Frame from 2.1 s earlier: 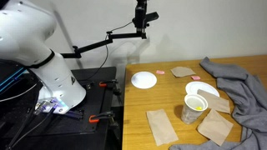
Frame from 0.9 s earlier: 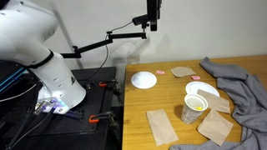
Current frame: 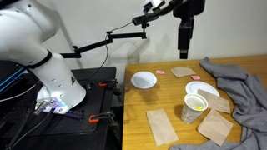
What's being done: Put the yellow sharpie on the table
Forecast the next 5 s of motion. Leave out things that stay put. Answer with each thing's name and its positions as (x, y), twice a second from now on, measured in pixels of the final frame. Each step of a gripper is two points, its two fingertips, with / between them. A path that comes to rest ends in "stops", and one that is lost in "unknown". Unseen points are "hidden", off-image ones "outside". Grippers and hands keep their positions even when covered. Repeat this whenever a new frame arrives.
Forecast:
gripper: (185, 58)/(187, 45) (185, 76)/(191, 63) (181, 84)/(191, 71) (180, 85)/(190, 72) (182, 91)/(190, 79) (189, 95)/(196, 84) (192, 98)/(197, 89) (195, 102)/(199, 94) (195, 104)/(198, 98) (195, 106)/(198, 101) (197, 107)/(199, 102)

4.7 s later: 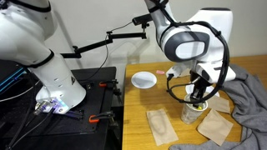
yellow sharpie marker: (194, 115) (194, 115) (194, 115) (194, 115) (194, 114) (195, 103) (196, 93) (190, 72) (180, 56) (164, 59) (157, 66)
gripper: (196, 107)/(199, 102) (196, 107)/(199, 102) (198, 109)/(200, 104) (198, 110)/(200, 106) (199, 108)/(200, 106) (198, 99)/(199, 97) (201, 83)/(202, 81) (203, 55)/(202, 53) (185, 45)/(183, 43) (171, 50)/(168, 48) (163, 59)/(161, 57)

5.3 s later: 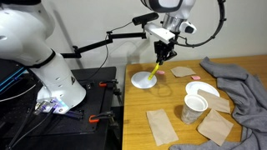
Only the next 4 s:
yellow sharpie marker: (154, 71) (156, 78) (155, 86) (154, 92) (154, 95) stops
gripper: (161, 65)/(158, 63) (162, 72)/(159, 70) (161, 80)/(159, 78) (160, 86)/(158, 84) (162, 90)/(158, 86) (172, 83)/(164, 75) (179, 67)/(172, 59) (181, 48)/(175, 42) (179, 44)/(174, 38)

